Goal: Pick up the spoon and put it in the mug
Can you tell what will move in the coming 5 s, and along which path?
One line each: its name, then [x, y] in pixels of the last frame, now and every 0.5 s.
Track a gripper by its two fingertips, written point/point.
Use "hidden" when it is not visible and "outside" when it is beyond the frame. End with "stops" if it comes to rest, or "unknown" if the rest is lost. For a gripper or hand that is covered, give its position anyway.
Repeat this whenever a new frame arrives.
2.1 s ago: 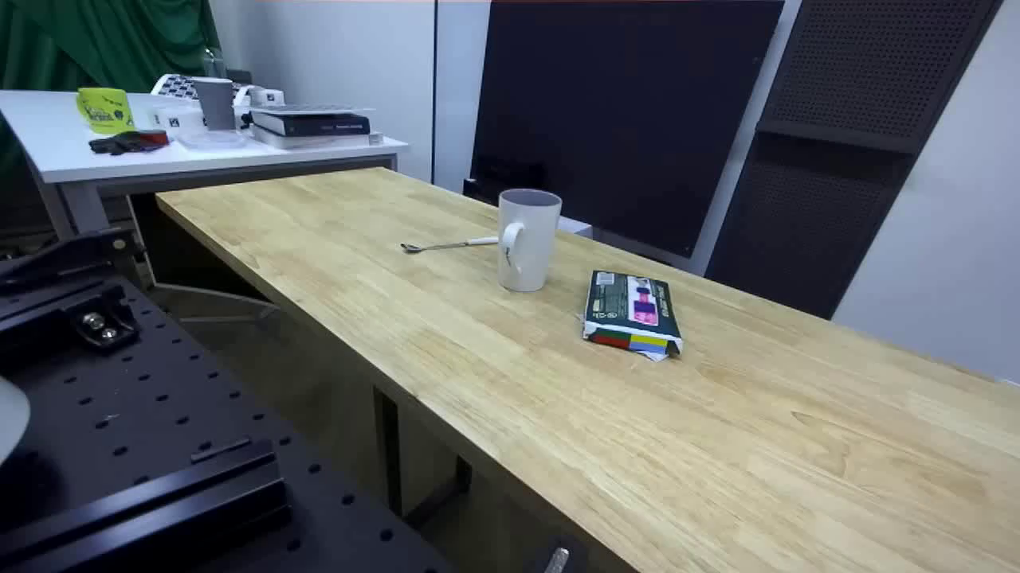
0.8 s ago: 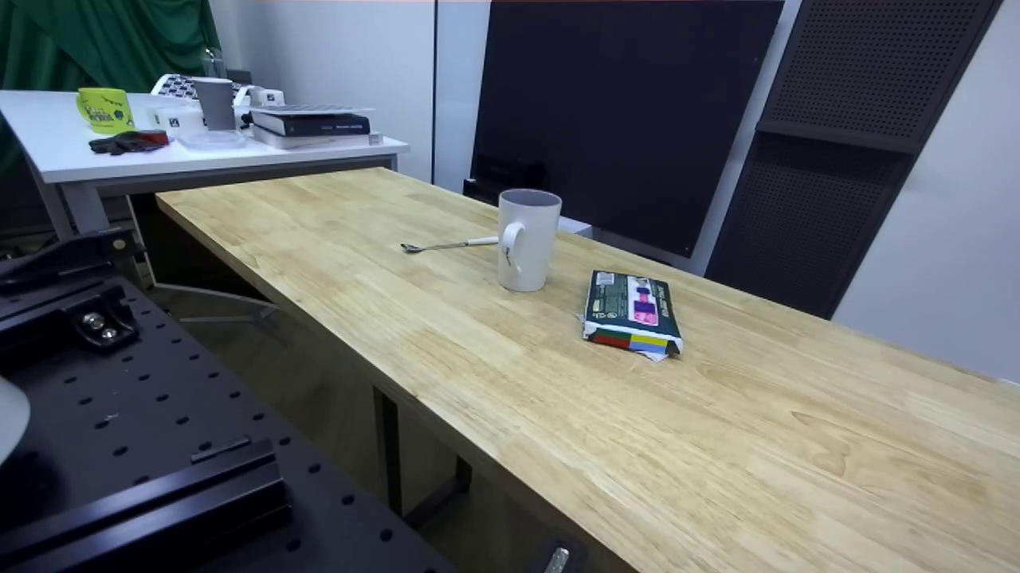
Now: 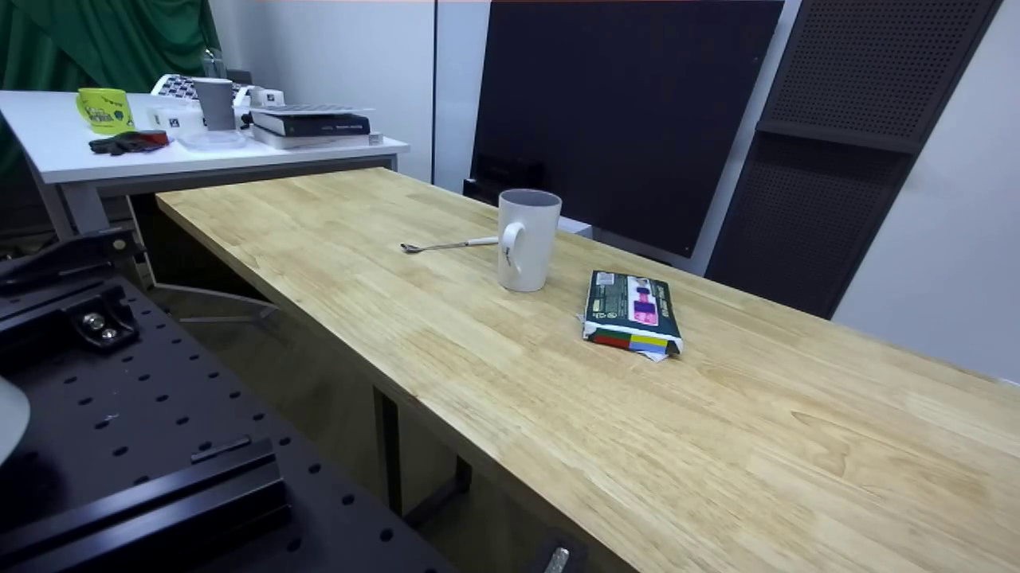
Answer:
black robot gripper: outside outside outside [471, 81]/[505, 86] [482, 105]/[514, 112] [479, 115]/[510, 123] [478, 132]/[507, 140] [476, 166]/[504, 176] [462, 199]/[484, 216] [468, 214]/[491, 233] [473, 224]/[490, 238]

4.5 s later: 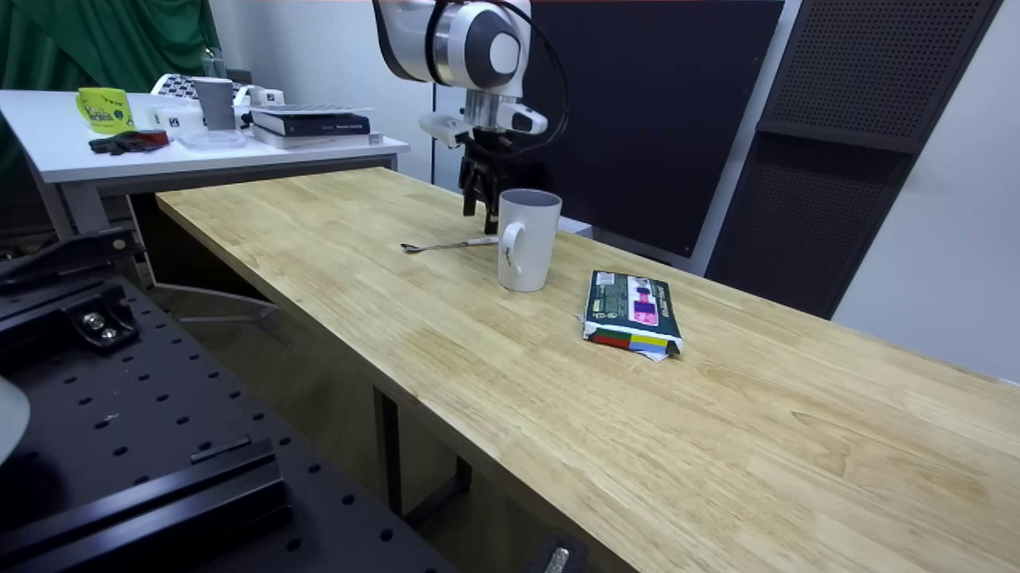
metal spoon with white handle: [453, 245] [453, 245] [453, 245] [457, 236] [464, 220] [498, 173] [521, 156] [542, 141] [564, 126] [562, 144] [553, 158]
black robot gripper: [469, 215]/[491, 234] [473, 224]/[490, 239] [478, 233]/[488, 243] [485, 226]/[492, 233] [494, 207]/[500, 213] [524, 161]/[532, 167] [549, 136]/[558, 143] [574, 113]/[583, 120] [599, 91]/[609, 97] [594, 104]/[603, 109] [583, 118]/[591, 123]

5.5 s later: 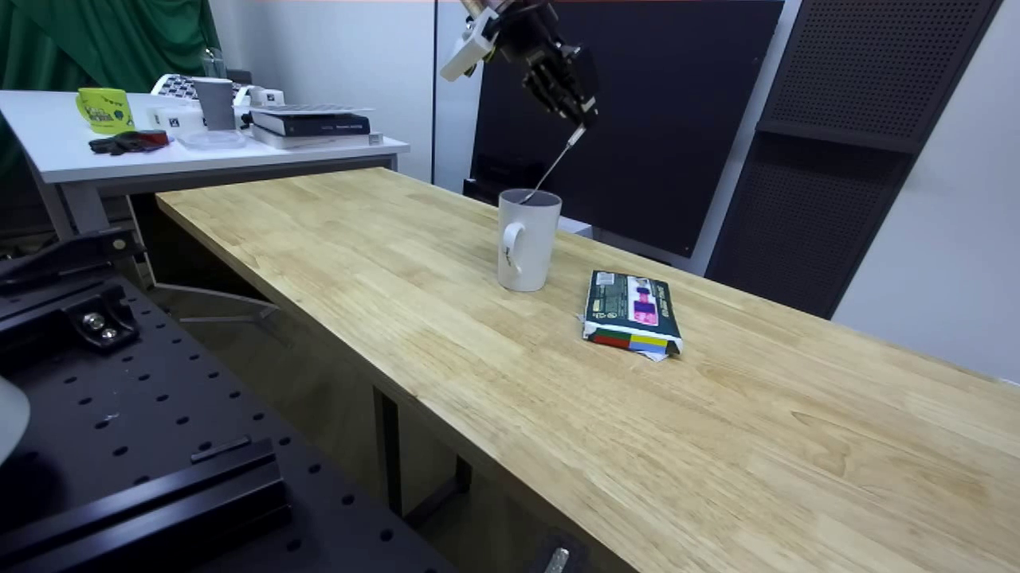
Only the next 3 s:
metal spoon with white handle: [553, 166] [553, 163] [551, 171] [544, 200] [537, 223] stops
black robot gripper: [580, 123]/[588, 127] [579, 120]/[586, 125] [576, 128]/[584, 133] [567, 145]/[576, 149] [554, 142]/[572, 146] [537, 109]/[571, 115] [472, 118]/[510, 129]

